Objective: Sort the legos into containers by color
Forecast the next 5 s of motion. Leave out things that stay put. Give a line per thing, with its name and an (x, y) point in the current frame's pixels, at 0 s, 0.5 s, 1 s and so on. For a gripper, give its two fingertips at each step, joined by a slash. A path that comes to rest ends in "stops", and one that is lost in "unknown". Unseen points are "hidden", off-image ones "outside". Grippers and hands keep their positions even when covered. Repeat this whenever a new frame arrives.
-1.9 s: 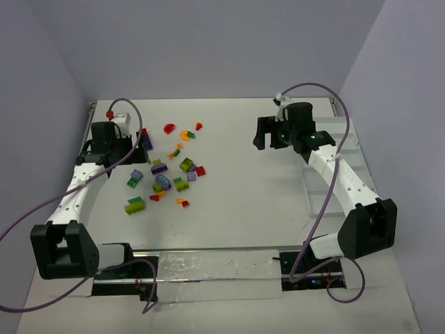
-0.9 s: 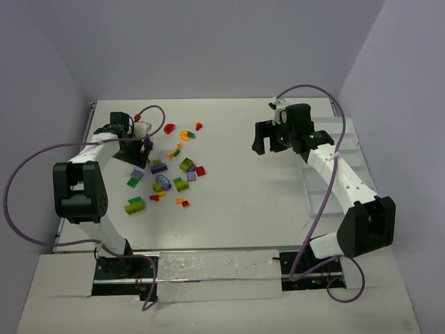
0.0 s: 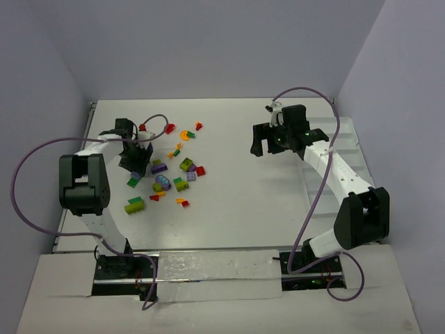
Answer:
flat green brick: (133, 182) (133, 182) (133, 182) (133, 182) (133, 182) (150, 141) (177, 123) (191, 127) (197, 129) (215, 123) (292, 111)
lavender square brick: (136, 175) (136, 175) (136, 175) (136, 175) (136, 175) (150, 135) (175, 118) (189, 121) (195, 123) (189, 111) (188, 113)
robot's left gripper: (133, 171)/(144, 175) (134, 175)/(144, 178) (131, 175)/(141, 178) (131, 173)/(140, 176) (133, 174)/(139, 176) (142, 132)/(148, 132) (171, 120)/(178, 118) (185, 122)/(192, 121) (192, 124)/(198, 122) (187, 115)/(194, 114) (183, 112)/(190, 113)
robot's right gripper: (251, 151)/(271, 146) (251, 151)/(270, 147) (251, 151)/(270, 147) (251, 151)/(270, 147) (250, 152)/(270, 147) (243, 146)/(260, 142) (205, 128)/(220, 125) (193, 131)/(206, 127) (197, 131)/(201, 129) (210, 127)/(212, 126) (291, 115)/(293, 115)

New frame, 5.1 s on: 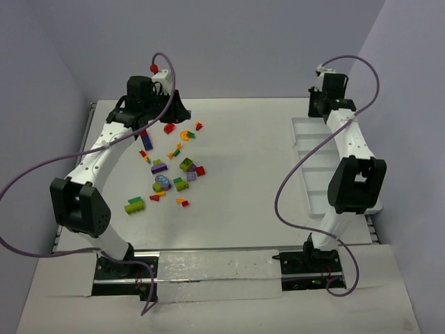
flat green brick: (315, 107) (331, 117) (332, 123) (336, 127) stops
lavender square brick: (188, 115) (182, 114) (179, 114) (180, 116) (184, 122) (189, 127) (194, 134) (205, 143) (211, 143) (241, 141) hidden
robot's left gripper: (183, 114)/(190, 115) (177, 114)/(184, 114) (175, 115)/(182, 115) (175, 115)/(182, 116) (175, 116)/(181, 116) (185, 123)/(189, 121) (197, 135)/(197, 131) (208, 145)/(208, 141) (209, 146)/(209, 142) (200, 138)/(202, 128) (172, 121)/(189, 118)
robot's right gripper: (311, 111)/(313, 111) (331, 116)/(334, 116) (331, 121)/(333, 122) (337, 126)/(340, 126) (335, 125)/(350, 126) (277, 100)/(295, 97) (218, 133)/(227, 118) (206, 150)/(210, 132) (204, 148)/(205, 139) (217, 147)/(219, 140) (318, 124)/(326, 121)

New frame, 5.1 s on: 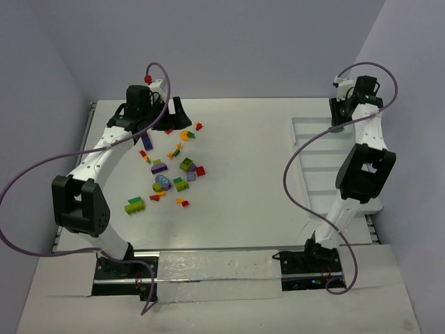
large red brick: (144, 134) (144, 134) (144, 134) hidden hidden hidden hidden (166, 113) (184, 130) (204, 149) (206, 154)
long dark purple brick: (147, 142) (147, 142) (147, 142) (147, 142) (147, 142) (147, 142) (153, 134) (160, 125) (179, 138) (197, 157) (198, 159)
robot's left gripper: (172, 123)/(190, 122) (167, 122)/(186, 122) (164, 126)/(183, 128) (149, 133)/(169, 134) (138, 140)/(154, 137) (139, 143)/(153, 140) (143, 143)/(150, 142) (150, 125)/(157, 125) (191, 148)/(194, 151) (201, 156)/(201, 160) (203, 160)/(203, 164)
robot's right gripper: (332, 124)/(340, 122) (340, 135)/(348, 133) (340, 142)/(350, 140) (331, 134)/(353, 130) (303, 109)/(326, 104) (300, 110)/(323, 106) (294, 110)/(316, 106) (273, 107)/(292, 104) (235, 117)/(244, 114) (213, 143)/(215, 134) (210, 149)/(211, 143)

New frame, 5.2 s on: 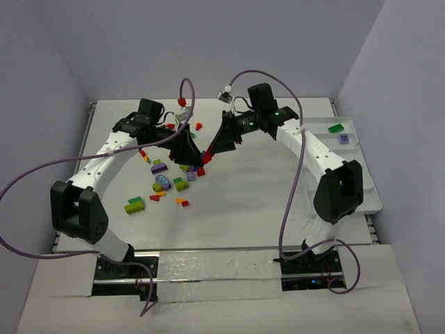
large red brick: (207, 156) (219, 160) (241, 162) (307, 159) hidden hidden (371, 200) (371, 200) hidden (371, 200) (371, 200)
long dark purple brick: (199, 160) (191, 151) (185, 143) (191, 141) (190, 141) (190, 141) (190, 141) (192, 140) (196, 134) (199, 130) (202, 131)
robot's left gripper: (205, 160)/(204, 164) (203, 160)/(203, 164) (188, 140)/(190, 143) (192, 138)/(195, 142) (191, 139)/(195, 143) (191, 140)/(195, 143) (190, 140)/(195, 143) (193, 139)/(198, 142) (197, 133)/(201, 131) (199, 133)/(204, 128) (203, 131)/(207, 126)
robot's right gripper: (208, 152)/(210, 147) (209, 154)/(210, 151) (238, 159)/(242, 156) (303, 155)/(310, 152) (347, 179)/(355, 176) (357, 197)/(366, 194) (363, 199)/(378, 193) (329, 165)/(346, 157) (232, 146)/(244, 140) (205, 136)/(215, 132) (201, 135)/(208, 133)

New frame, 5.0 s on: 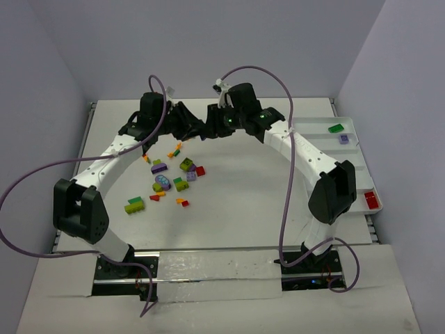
long dark purple brick: (202, 131) (219, 132) (295, 137) (334, 145) (337, 143) (337, 142) (341, 142) (344, 142) (344, 142) hidden hidden
robot's left gripper: (203, 131)/(207, 126) (195, 133)/(209, 122) (172, 114)/(191, 115) (173, 125)/(191, 129) (173, 126)/(191, 129) (172, 124)/(191, 128) (172, 125)/(190, 129) (164, 129)/(183, 133) (133, 167)/(149, 177) (124, 201)/(135, 214) (127, 205)/(134, 215)
robot's right gripper: (201, 135)/(208, 133) (212, 137)/(215, 136) (305, 143)/(308, 142) (335, 151)/(338, 151) (337, 147)/(340, 147) (337, 145)/(340, 145) (343, 146)/(346, 145) (339, 145)/(352, 143) (308, 127)/(329, 121) (289, 141)/(308, 134) (286, 142)/(305, 135)

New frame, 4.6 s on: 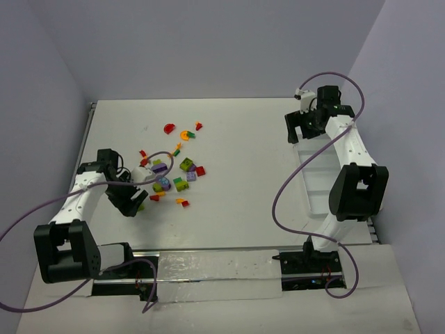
rounded green brick: (135, 200) hidden hidden hidden hidden hidden hidden hidden (213, 159) (256, 124) (308, 109)
long lime brick: (134, 207) (135, 206) (139, 190) hidden hidden hidden hidden hidden hidden (202, 151) (203, 140)
robot's left gripper: (124, 202)/(135, 215) (127, 205)/(134, 215) (130, 201)/(134, 208) (163, 173)/(164, 182) (186, 171)/(186, 180) (193, 174)/(192, 183) (194, 175)/(193, 184) (194, 175)/(193, 184) (193, 186)/(191, 192) (194, 176)/(195, 182) (196, 140)/(200, 145)
robot's right gripper: (289, 141)/(308, 134) (286, 142)/(305, 135) (276, 143)/(294, 138) (231, 156)/(241, 154) (207, 174)/(214, 173) (202, 177)/(207, 177) (203, 181)/(206, 181) (204, 181)/(206, 181) (213, 163)/(216, 162) (242, 132)/(247, 132) (309, 109)/(316, 110)

